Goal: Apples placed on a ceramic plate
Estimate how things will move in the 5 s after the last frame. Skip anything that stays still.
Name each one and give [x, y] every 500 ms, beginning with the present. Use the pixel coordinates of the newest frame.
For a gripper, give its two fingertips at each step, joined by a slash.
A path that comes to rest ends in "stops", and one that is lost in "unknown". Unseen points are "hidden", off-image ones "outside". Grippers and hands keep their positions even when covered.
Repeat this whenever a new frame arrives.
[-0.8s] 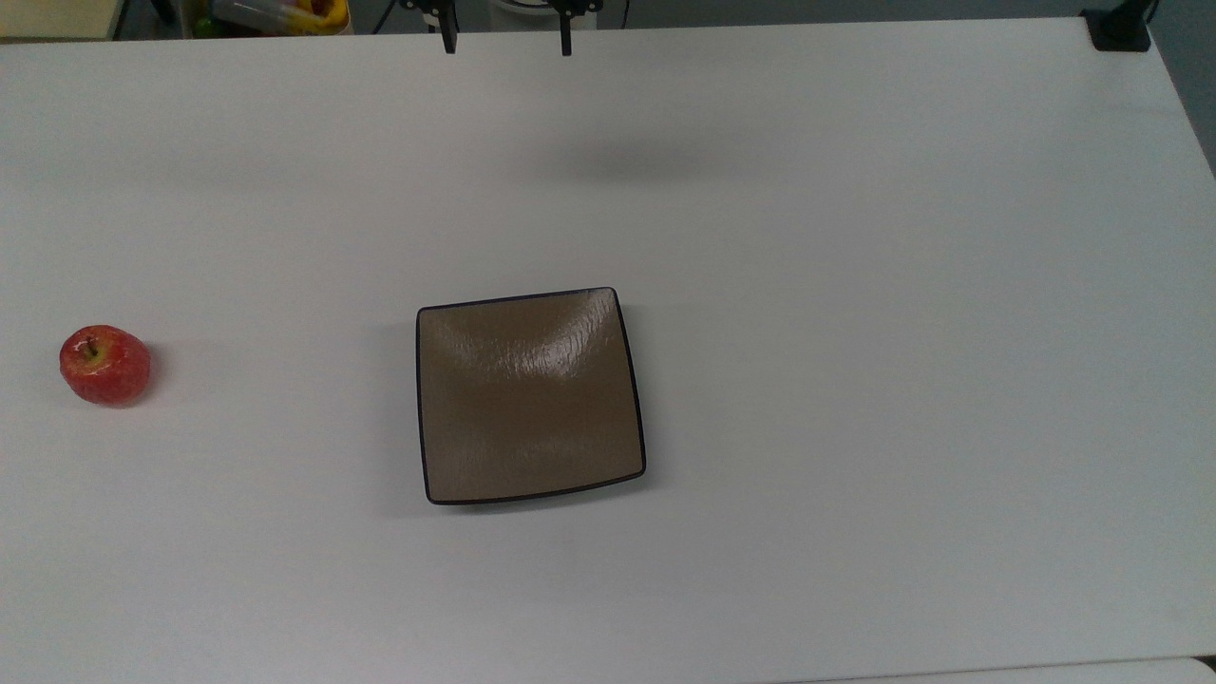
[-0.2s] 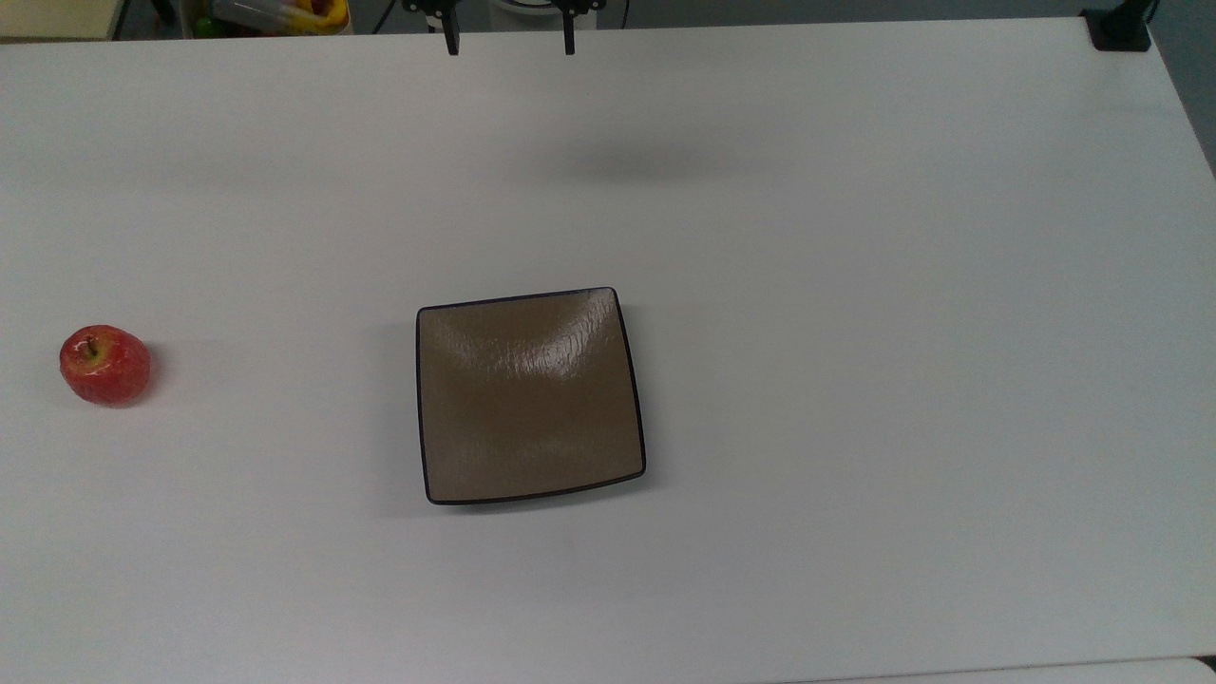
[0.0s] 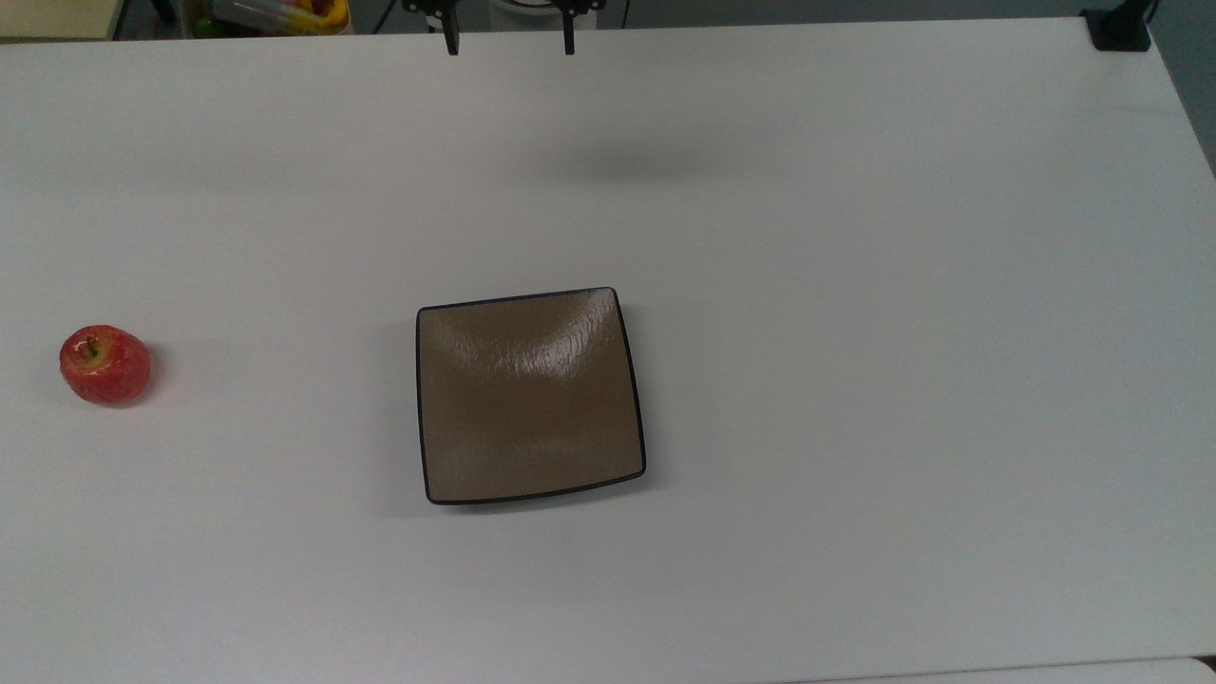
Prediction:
red apple: [104, 365] [104, 365] [104, 365] [104, 365] [104, 365] [104, 365] [103, 366] [103, 368] [103, 369] [77, 347] [91, 290]
gripper: [460, 49]/[565, 48] [421, 44]/[525, 32] [292, 65]/[405, 57] [86, 194]/[196, 193] [28, 284]/[131, 290] [40, 331]/[136, 338] [56, 342]/[150, 348] [65, 363]/[154, 369] [71, 367]/[149, 371] [42, 361]/[125, 367] [44, 294]/[138, 300]

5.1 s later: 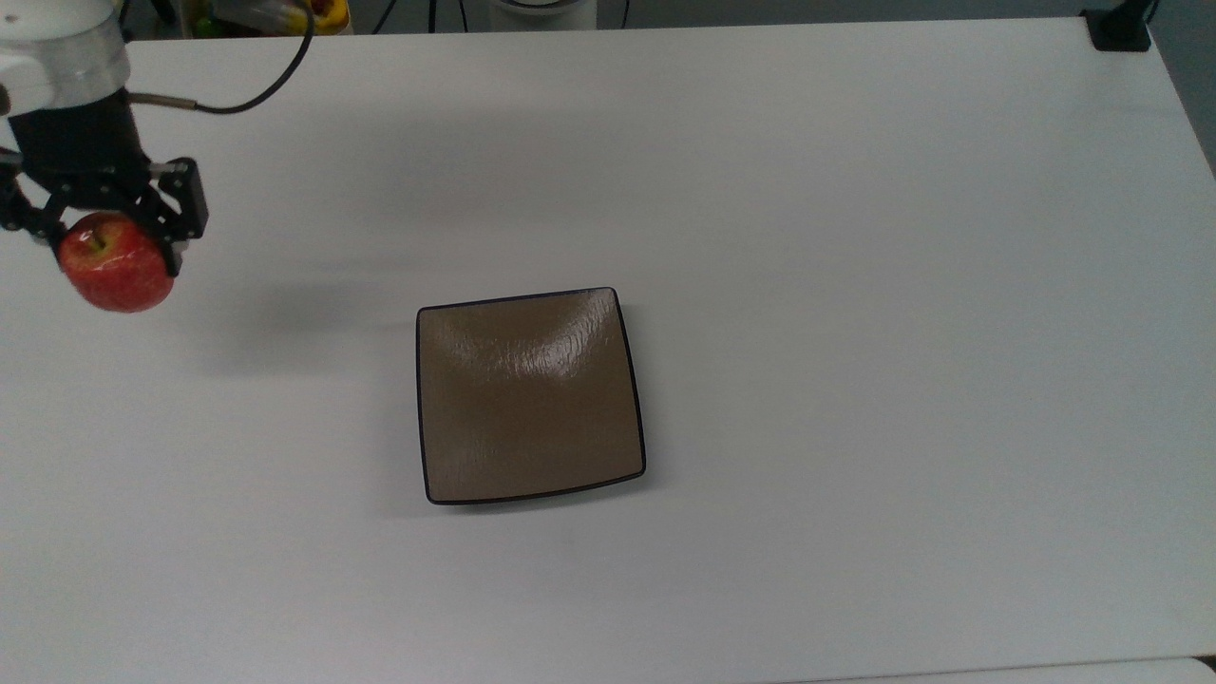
red apple: [116, 262] [287, 217] [434, 272] [495, 363] [509, 393] [529, 406] stops
gripper: [82, 262]/[178, 267] [249, 220]/[339, 215] [393, 276]/[474, 265] [455, 369]/[530, 360] [469, 398]/[542, 388] [492, 417]/[564, 405] [479, 416]/[565, 402] [469, 379]/[560, 366] [452, 139]/[558, 133] outside [491, 5]/outside

